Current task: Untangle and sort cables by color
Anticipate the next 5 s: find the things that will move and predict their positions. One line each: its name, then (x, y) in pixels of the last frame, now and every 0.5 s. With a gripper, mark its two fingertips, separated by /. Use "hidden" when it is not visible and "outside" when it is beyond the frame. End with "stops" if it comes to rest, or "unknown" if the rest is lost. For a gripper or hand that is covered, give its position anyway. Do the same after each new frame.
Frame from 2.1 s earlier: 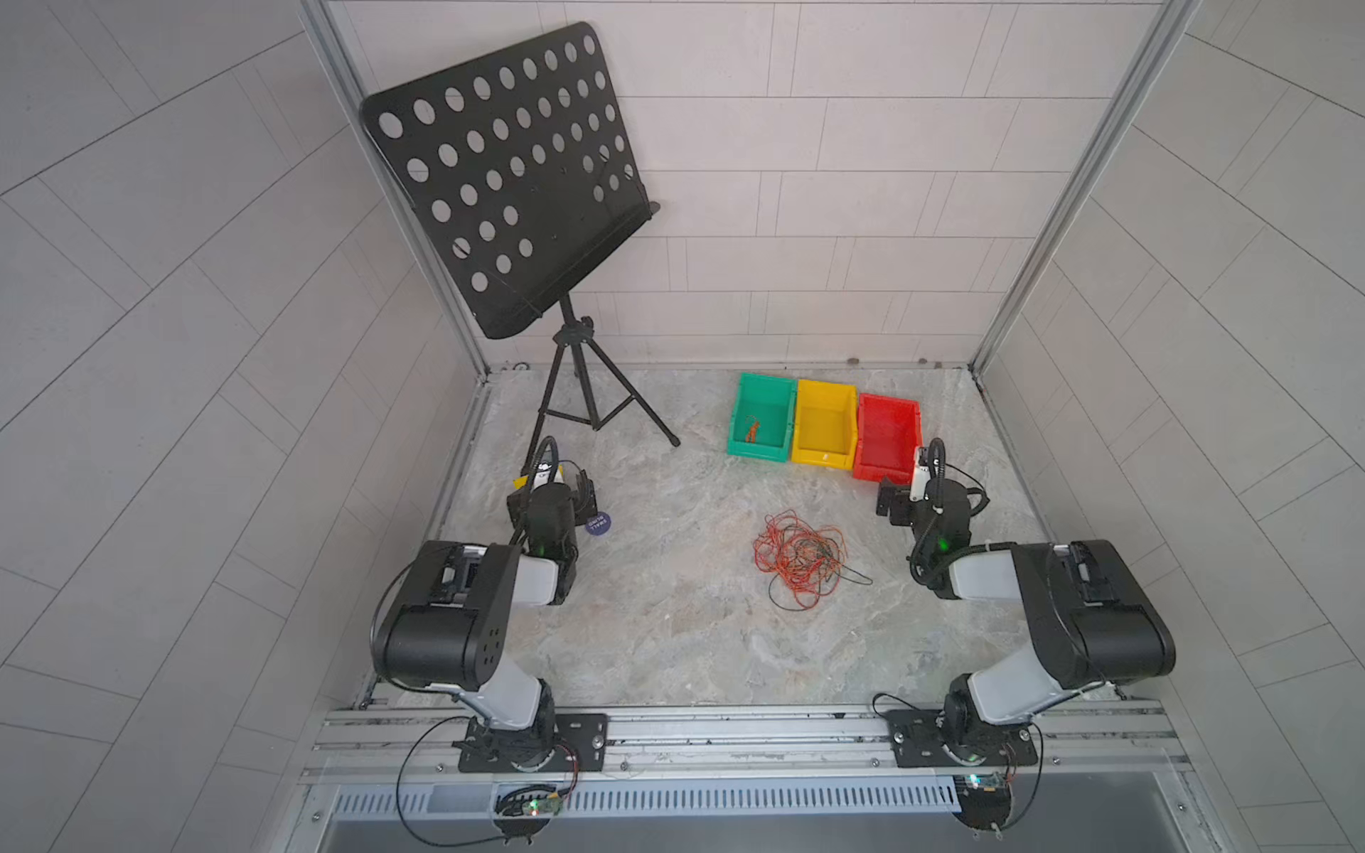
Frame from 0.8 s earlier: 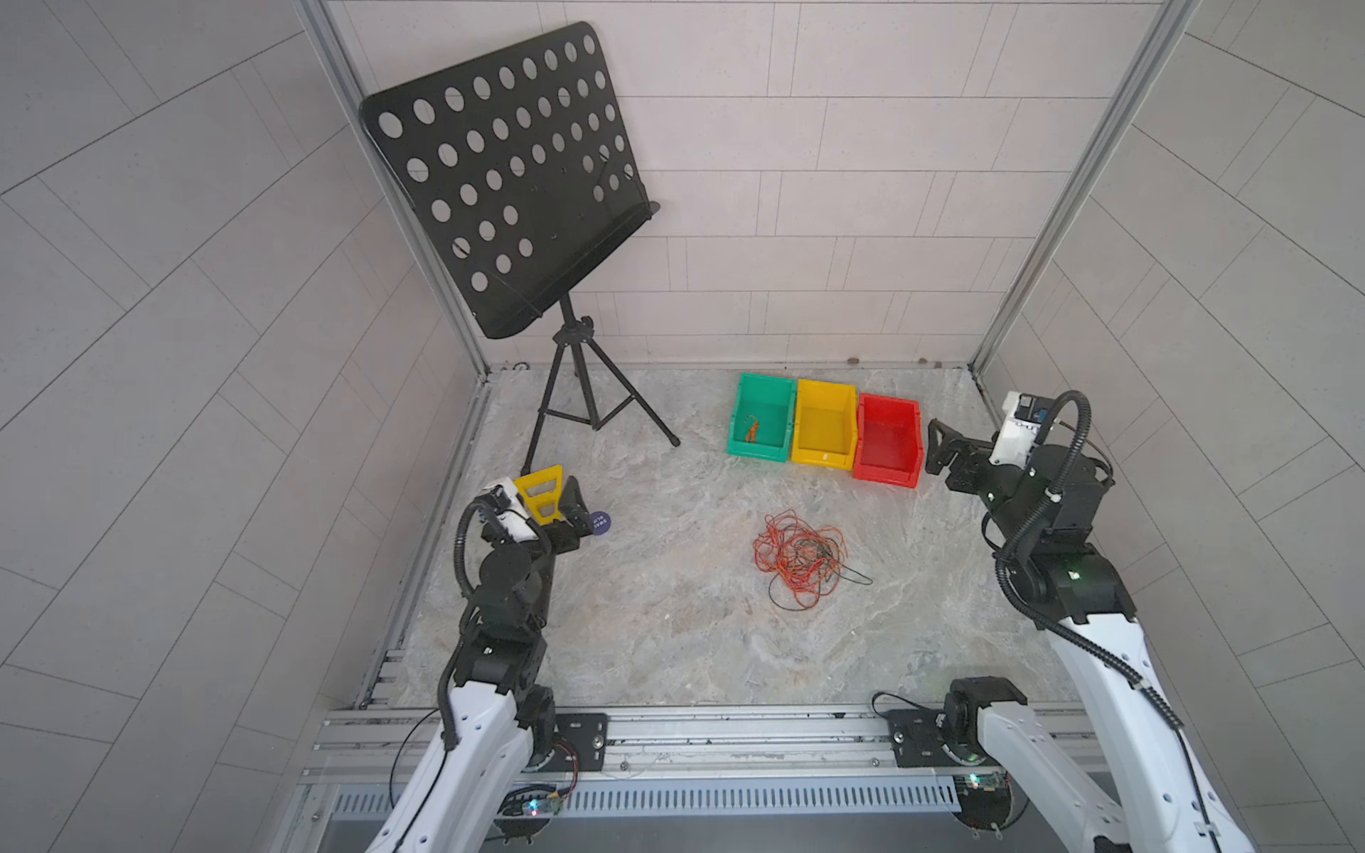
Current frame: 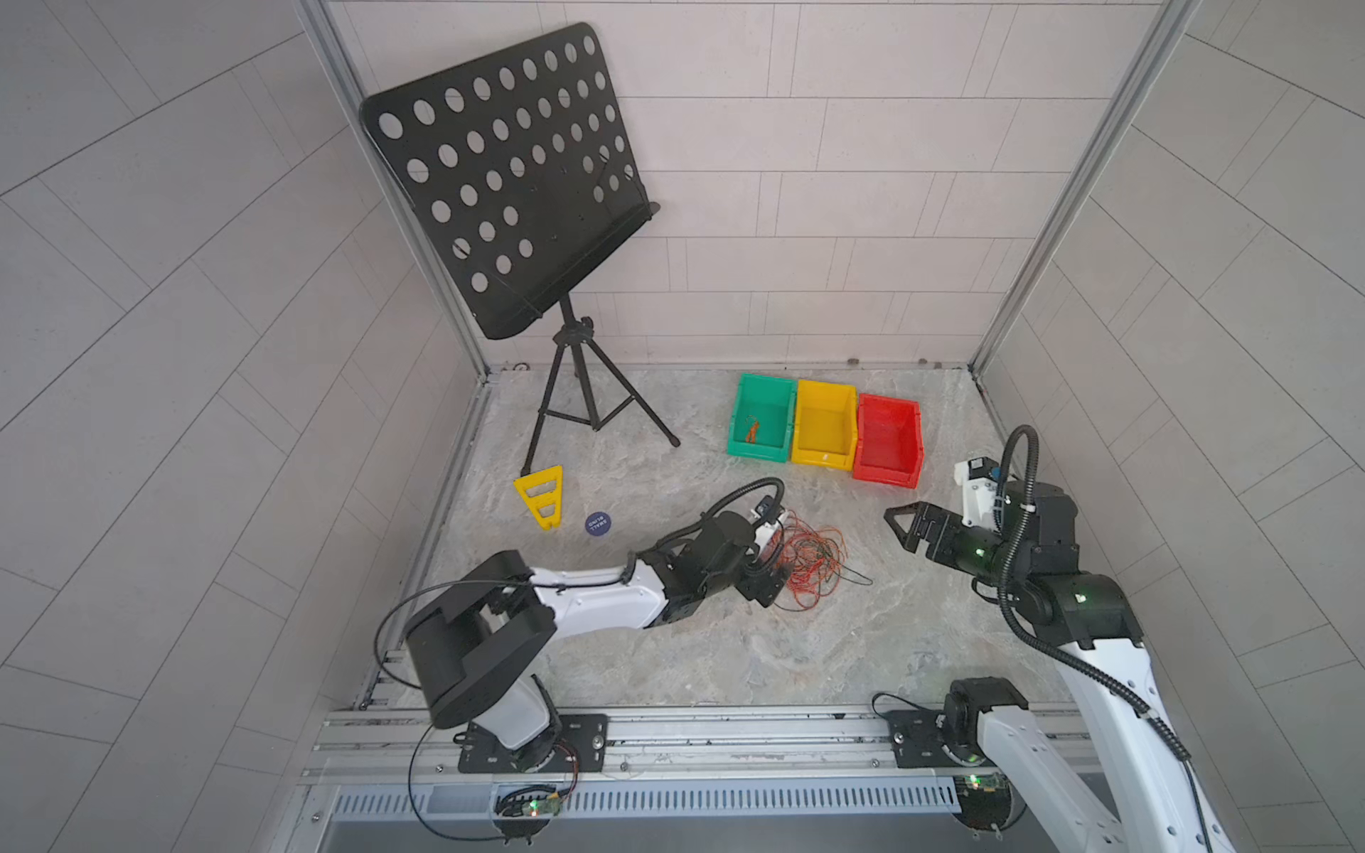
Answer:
orange cable: (800, 557) (800, 557) (787, 559) (723, 551) (707, 554) (706, 554) (710, 552) (721, 547) (736, 540) (752, 532) (770, 531)
red cable: (798, 557) (800, 557) (787, 559) (723, 551) (706, 556) (704, 554) (709, 554) (721, 553) (732, 553) (744, 554) (760, 553)
black cable: (811, 569) (811, 567) (791, 567) (728, 559) (712, 562) (710, 561) (714, 559) (725, 555) (738, 559) (752, 564) (772, 562)
left gripper: (770, 533)/(791, 574) (798, 544)/(808, 572) (785, 540)/(785, 563) (722, 529)/(720, 552) (697, 524)/(701, 546) (676, 521)/(691, 538) (675, 523)/(692, 540) (681, 524)/(698, 541) (710, 527)/(722, 540) (744, 530)/(749, 538) (752, 531)/(757, 536)
right gripper: (885, 514)/(906, 535) (889, 520)/(911, 544) (891, 522)/(913, 548) (848, 532)/(864, 547) (784, 545)/(794, 553) (743, 556)/(753, 563) (728, 548)/(736, 554) (736, 521)/(741, 526) (754, 496)/(758, 501) (774, 472)/(777, 476) (809, 424)/(811, 429)

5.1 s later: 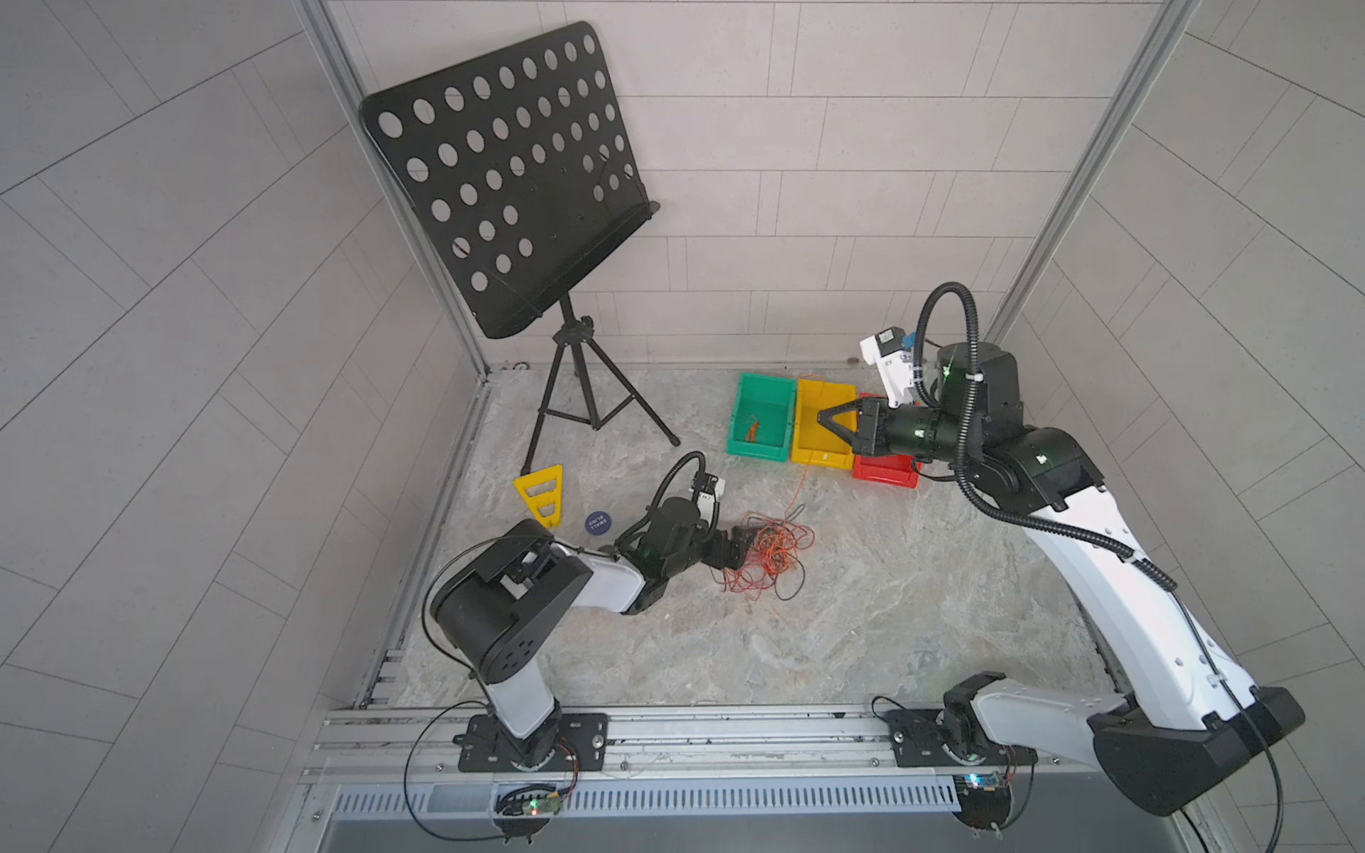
orange cable: (774, 531) (793, 535) (793, 535) (788, 540) (760, 538) (751, 530) (749, 522) (740, 512) (726, 506) (711, 507) (700, 508)
red cable: (764, 552) (787, 550) (787, 554) (784, 553) (757, 540) (756, 532) (763, 525) (770, 519) (763, 518) (735, 524) (712, 529)
black cable: (776, 561) (787, 544) (791, 550) (790, 548) (765, 553) (764, 552) (770, 549) (775, 553) (766, 558) (735, 555) (710, 552)
left gripper: (753, 531)/(757, 535) (714, 478)/(753, 499) (796, 497)/(823, 518) (799, 499)/(805, 506) (779, 484)/(779, 488) (762, 470)/(763, 474) (746, 457)/(748, 461) (713, 438)/(716, 442) (685, 425)/(687, 429) stops
right gripper: (817, 414)/(819, 418) (815, 414)/(817, 418) (815, 414)/(817, 418) (823, 426)/(825, 430) (817, 500)/(821, 505) (809, 524)/(813, 529) (801, 532)/(805, 538) (820, 530)/(824, 538) (824, 519)/(832, 531) (779, 504)/(797, 519) (729, 499)/(755, 514)

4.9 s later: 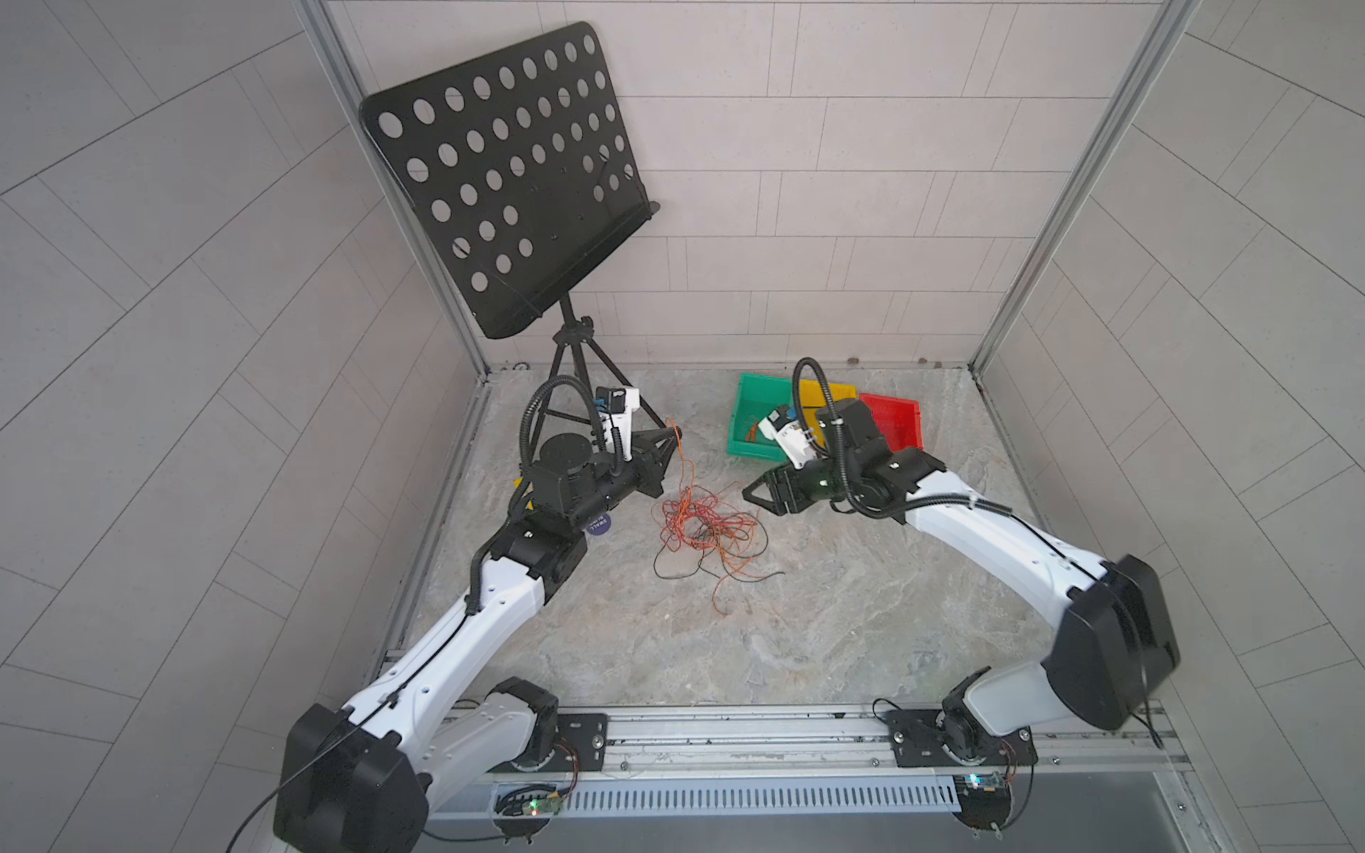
orange cable: (700, 508) (698, 509) (692, 493) (688, 481) (687, 480) (683, 482) (694, 494) (713, 514) (722, 513) (728, 507) (730, 503)
red cable: (712, 529) (712, 529) (738, 522) (765, 524) (781, 533) (773, 538) (773, 534) stops
black cable: (710, 552) (710, 552) (733, 554) (763, 553) (787, 550) stops
left gripper: (676, 429)/(678, 433) (675, 429)/(677, 433) (650, 408)/(652, 412) (633, 394)/(636, 398) (633, 392)/(636, 397) (635, 392)/(637, 397) (630, 415)/(642, 417) (620, 453)/(649, 450) (665, 460)/(688, 458) (722, 459)/(734, 461) (756, 457)/(760, 461)
right gripper: (742, 493)/(768, 510) (708, 514)/(724, 525) (757, 514)/(765, 522) (797, 501)/(809, 514) (802, 486)/(823, 508) (738, 509)/(756, 522) (743, 496)/(750, 502) (762, 470)/(767, 475) stops

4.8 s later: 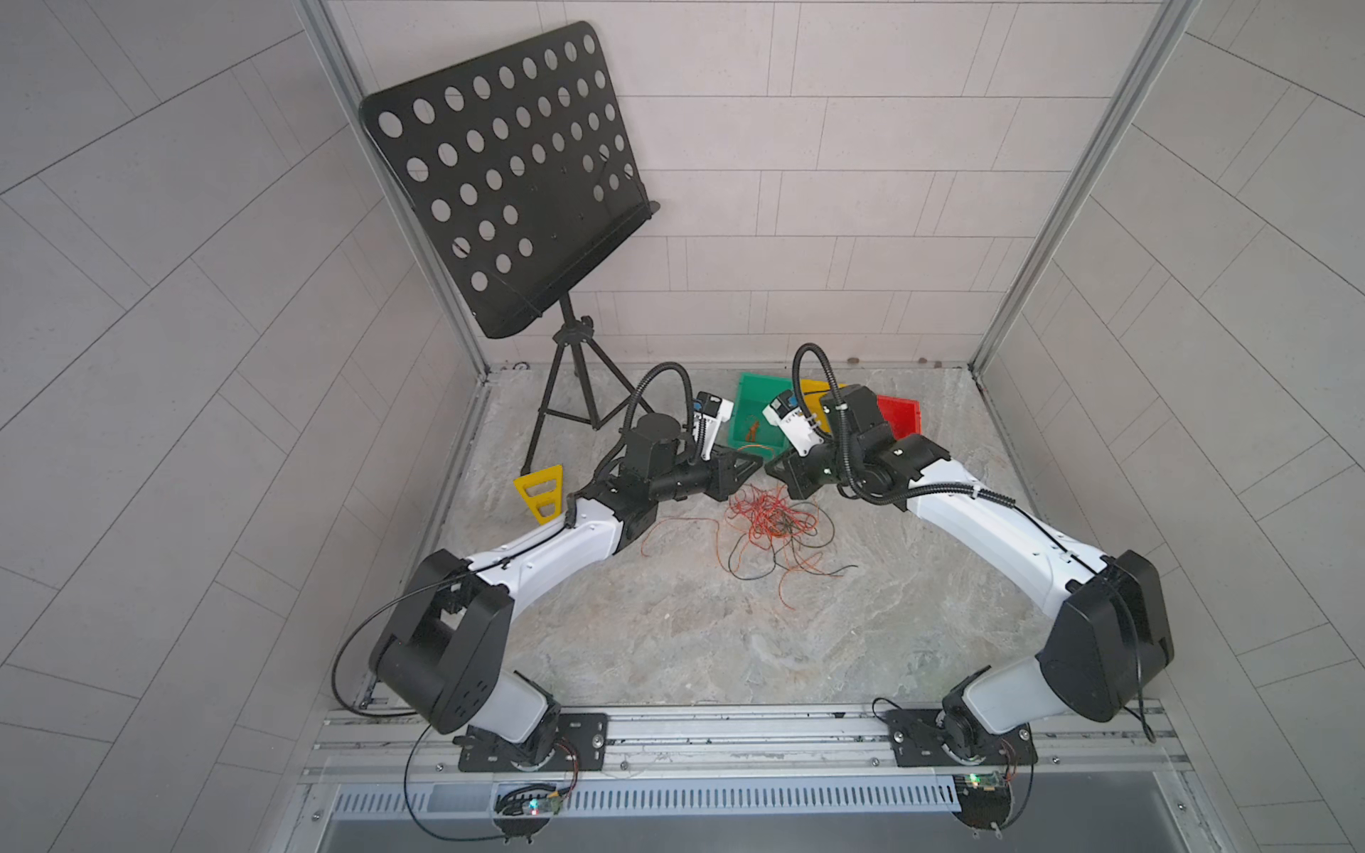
orange cable: (732, 503) (727, 502) (723, 501) (703, 491) (677, 478) (667, 477) (666, 473) (682, 474) (688, 475) (695, 466) (722, 417)
red cable: (778, 525) (770, 524) (761, 523) (764, 517) (793, 515) (816, 517) stops
black cable: (783, 544) (777, 544) (772, 544) (770, 539) (796, 535) (818, 535) stops
left gripper: (757, 458)/(761, 463) (755, 454)/(759, 458) (754, 450)/(756, 454) (706, 413)/(709, 418) (666, 388)/(669, 392) (659, 382)/(661, 387) (671, 374)/(673, 379) (677, 371)/(679, 375) (678, 369)/(680, 373) (670, 371)/(677, 377) (634, 392)/(668, 403)
right gripper: (766, 467)/(770, 471) (760, 489)/(766, 494) (755, 511)/(761, 517) (781, 524)/(787, 531) (827, 525)/(832, 533) (839, 520)/(848, 532) (782, 497)/(812, 525) (712, 474)/(744, 503) (693, 450)/(678, 469) (691, 464)/(693, 468) (733, 405)/(735, 409)

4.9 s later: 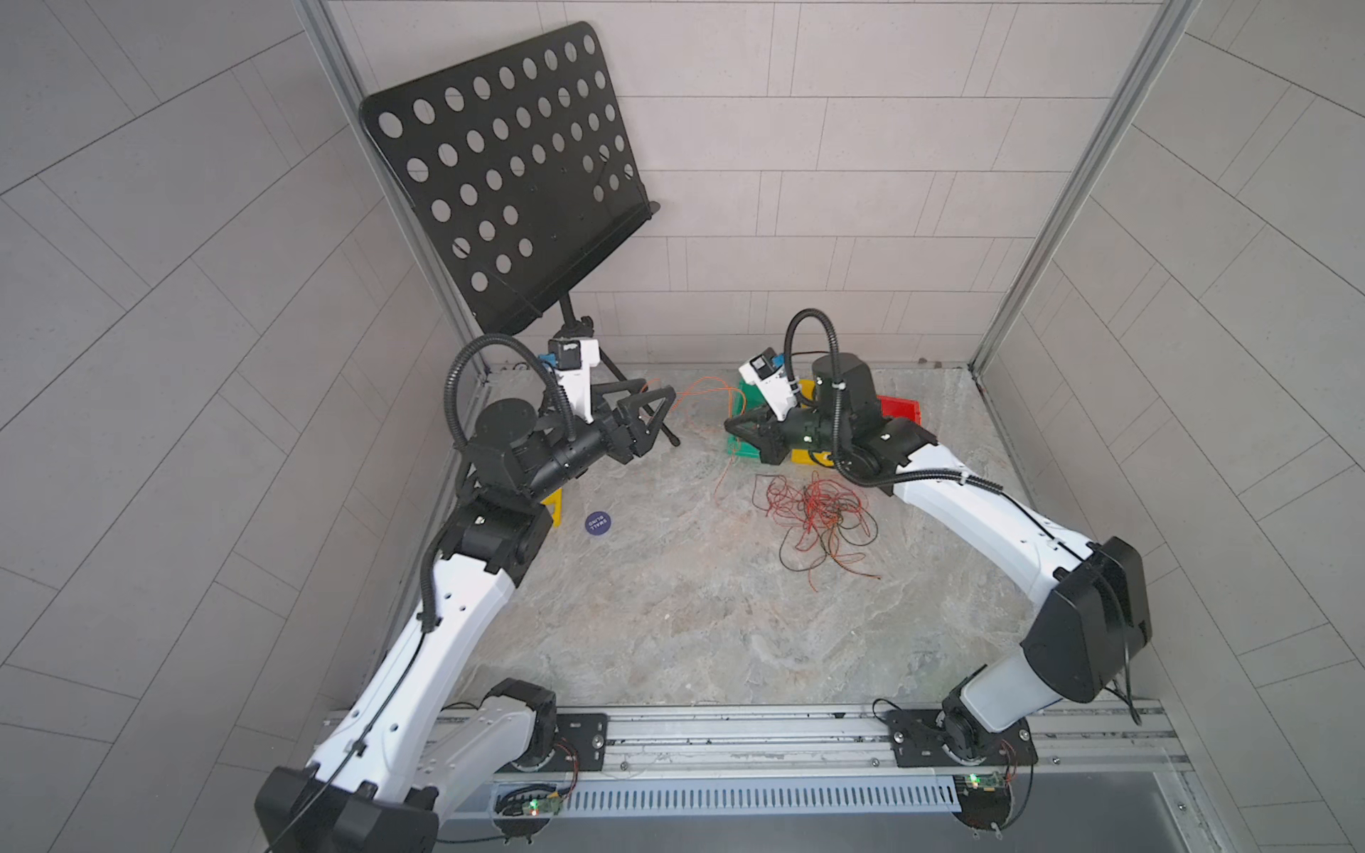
orange cable: (712, 435) (761, 343) (755, 363) (761, 384) (760, 363) (760, 363) (762, 388) (764, 399) (764, 408) (761, 415) (761, 420)
left gripper: (644, 382)/(674, 392) (595, 435)/(644, 446) (591, 448)/(642, 454) (593, 448)/(644, 456) (594, 448)/(644, 456) (595, 448)/(644, 456) (595, 448)/(645, 457) (595, 449)/(646, 458) (595, 450)/(646, 458) (602, 450)/(651, 456) (637, 446)/(676, 451)
right gripper: (723, 424)/(725, 429) (772, 328)/(774, 333) (757, 343)/(759, 348) (766, 373)/(768, 377) (766, 348)/(768, 352) (765, 348)/(768, 352) (771, 376)/(775, 382) (789, 387)/(795, 399) (785, 396)/(793, 410) (760, 404)/(769, 418) (757, 415)/(767, 430)

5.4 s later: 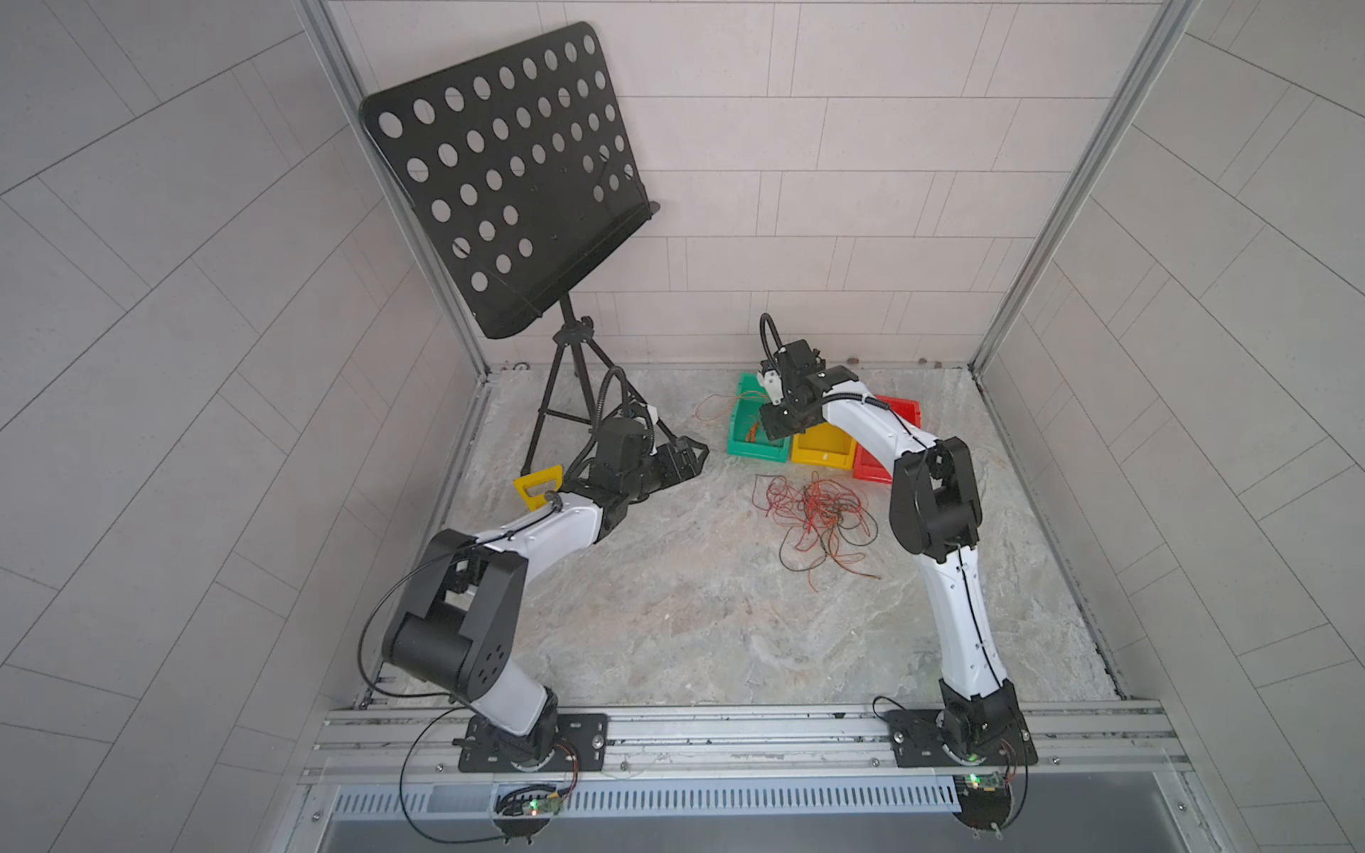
left gripper: (682, 439)/(708, 450) (695, 409)/(714, 421) (701, 389)/(716, 402) (703, 380)/(718, 392) (719, 374)/(734, 385) (747, 389)/(762, 400) (769, 401)/(779, 416) (773, 413)/(781, 428) (772, 407)/(780, 422) (770, 393)/(781, 407) (766, 380)/(781, 392)
right gripper: (761, 420)/(770, 435) (761, 419)/(770, 434) (759, 414)/(768, 429) (756, 407)/(764, 420) (764, 405)/(770, 419) (784, 399)/(790, 416) (818, 404)/(827, 423) (825, 410)/(836, 431) (835, 413)/(846, 434) stops

